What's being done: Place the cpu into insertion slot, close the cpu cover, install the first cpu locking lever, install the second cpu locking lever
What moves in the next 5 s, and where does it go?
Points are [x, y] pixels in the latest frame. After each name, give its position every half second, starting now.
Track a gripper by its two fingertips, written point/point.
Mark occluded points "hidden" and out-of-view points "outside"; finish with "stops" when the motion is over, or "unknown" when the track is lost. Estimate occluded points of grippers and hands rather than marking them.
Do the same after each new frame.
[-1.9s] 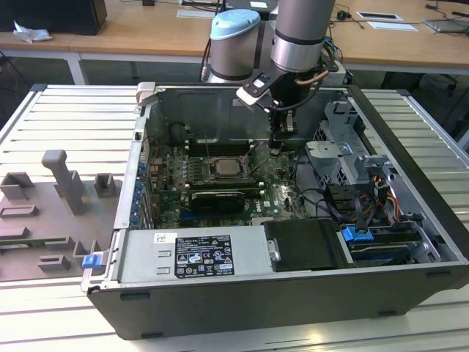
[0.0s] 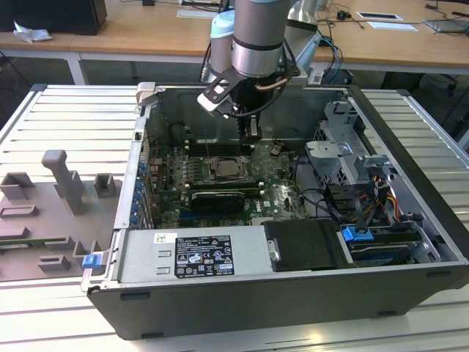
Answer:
metal cpu locking lever: [253, 167] [250, 166] [245, 166] [240, 166] [236, 168] [231, 171] [230, 172] stops
gripper: [245, 153]/[245, 153] [241, 155]/[241, 154] [238, 160]/[238, 160] [232, 162]/[232, 162] [227, 164]/[227, 164] [222, 166]/[222, 166] [221, 168]/[221, 168] [221, 169]/[221, 169] [221, 170]/[221, 169] [225, 170]/[225, 169] [225, 167]/[225, 167]

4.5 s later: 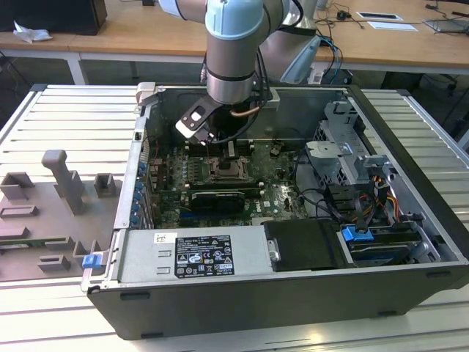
gripper: [225, 170]/[225, 169] [225, 167]/[225, 167] [225, 166]/[225, 165] [225, 165]/[225, 165] [221, 167]/[221, 167] [221, 169]/[221, 169] [222, 170]/[222, 169] [224, 168]/[224, 167] [225, 162]/[225, 162] [226, 160]/[226, 160] [230, 160]/[230, 160]

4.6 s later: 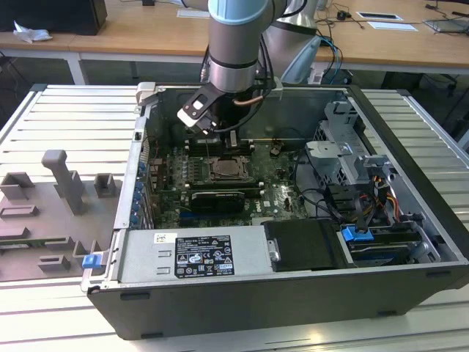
gripper: [226, 160]/[226, 160] [231, 160]/[231, 160] [231, 160]/[231, 160] [232, 154]/[232, 154] [233, 144]/[233, 144] [234, 137]/[234, 137] stops

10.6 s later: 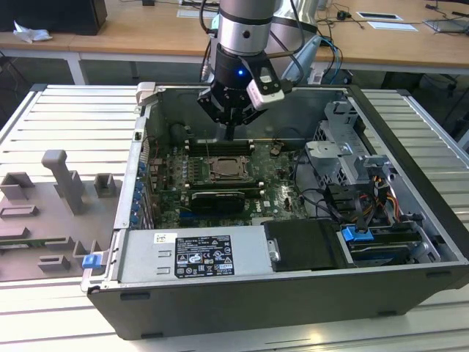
gripper: [229, 141]/[229, 141] [229, 141]/[229, 141] [229, 141]/[229, 141] [229, 141]/[229, 141] [228, 141]/[227, 141] [226, 141]/[226, 141] [224, 141]/[224, 141] [220, 141]/[220, 141] [216, 142]/[215, 142] [210, 143]/[209, 143] [212, 143]/[211, 143]

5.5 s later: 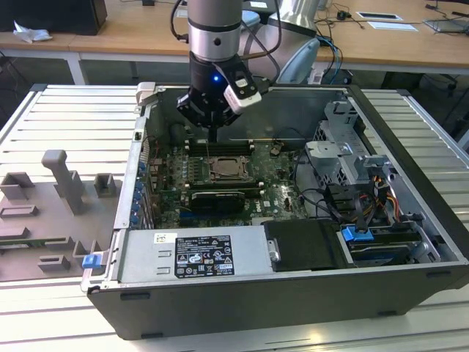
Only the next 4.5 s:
gripper: [213, 143]/[212, 143] [213, 144]/[213, 144] [211, 144]/[210, 144] [207, 146]/[206, 146] [202, 146]/[202, 146] [201, 146]/[200, 146] [200, 146]/[200, 146] [200, 146]/[200, 146] [200, 144]/[200, 144] [201, 142]/[201, 142]

